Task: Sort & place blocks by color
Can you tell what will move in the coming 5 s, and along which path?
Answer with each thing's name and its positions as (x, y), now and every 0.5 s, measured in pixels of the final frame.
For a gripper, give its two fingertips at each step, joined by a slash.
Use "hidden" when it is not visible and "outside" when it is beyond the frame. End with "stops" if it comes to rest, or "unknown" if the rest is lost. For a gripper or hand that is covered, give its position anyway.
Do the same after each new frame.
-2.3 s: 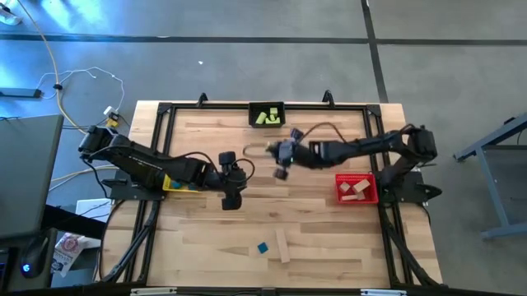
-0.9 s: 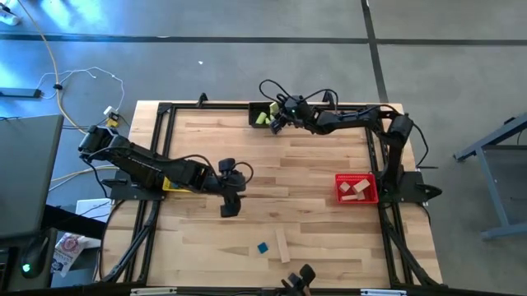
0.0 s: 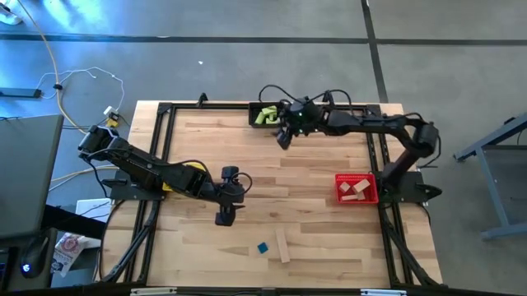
robot's left gripper: (246, 193)/(245, 204) (254, 204)/(250, 215) (257, 211)/(251, 222) (263, 221)/(255, 232) (269, 227)/(261, 237) (269, 236)/(260, 245) (269, 239)/(260, 248) (268, 241)/(259, 250) (268, 246)/(259, 255) (270, 247)/(262, 255) (267, 248)/(263, 252)
robot's right gripper: (272, 133)/(276, 126) (271, 160)/(275, 151) (274, 157)/(277, 148) (276, 155)/(279, 146) stops

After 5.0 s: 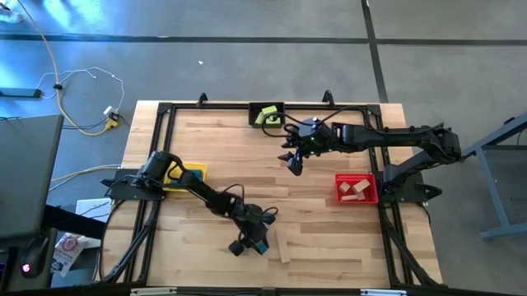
small blue cube: (261, 247) (257, 231) (220, 199) (191, 173) hidden (176, 183) stops
robot's left gripper: (267, 248)/(263, 252) (263, 231)/(260, 235) (243, 206)/(241, 211) (216, 177)/(216, 182) (201, 170)/(203, 174) (190, 170)/(193, 174) (187, 168)/(193, 176) (188, 172)/(191, 182) stops
robot's right gripper: (278, 157)/(281, 148) (280, 167)/(282, 157) (280, 177)/(283, 167) (280, 187)/(283, 176) (281, 191)/(284, 180) (282, 191)/(285, 180) (283, 186)/(285, 174) (273, 179)/(276, 168) (265, 182)/(270, 172) (259, 215)/(268, 209) (268, 236)/(279, 232)

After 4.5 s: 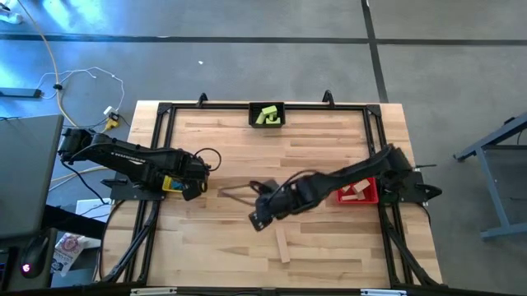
long plain wooden block: (282, 245) (282, 245) (282, 245) (282, 245) (282, 245) hidden hidden (356, 194) (360, 187) stops
robot's left gripper: (189, 173)/(192, 182) (189, 173)/(193, 182) (190, 173)/(194, 182) (191, 173)/(195, 182) (193, 173)/(197, 182) (197, 173)/(200, 182) (197, 173)/(201, 183) (198, 174)/(201, 183) (199, 174)/(203, 183) (199, 174)/(203, 183) (214, 180)/(215, 191)
robot's right gripper: (259, 215)/(268, 209) (268, 236)/(279, 232) (274, 238)/(284, 234) (277, 239)/(287, 236) (282, 238)/(286, 236) (306, 214)/(310, 211) (319, 201)/(323, 198) (344, 189)/(348, 186) (350, 182)/(353, 178) (346, 179)/(353, 171) (318, 176)/(326, 170)

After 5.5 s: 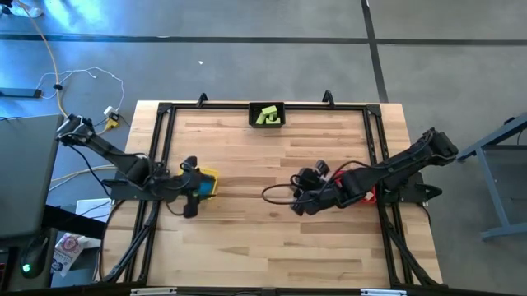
robot's left gripper: (216, 181)/(217, 193) (217, 204)/(213, 217) (211, 202)/(206, 214) (204, 192)/(199, 204) (205, 176)/(203, 188) (205, 174)/(202, 187) (205, 175)/(203, 187) (209, 177)/(207, 189) (209, 173)/(208, 185) stops
robot's right gripper: (290, 186)/(296, 177) (278, 181)/(283, 172) (280, 174)/(284, 165) (295, 161)/(299, 152) (312, 166)/(314, 157) (329, 160)/(330, 152) (336, 160)/(337, 152) (336, 161)/(338, 154) stops

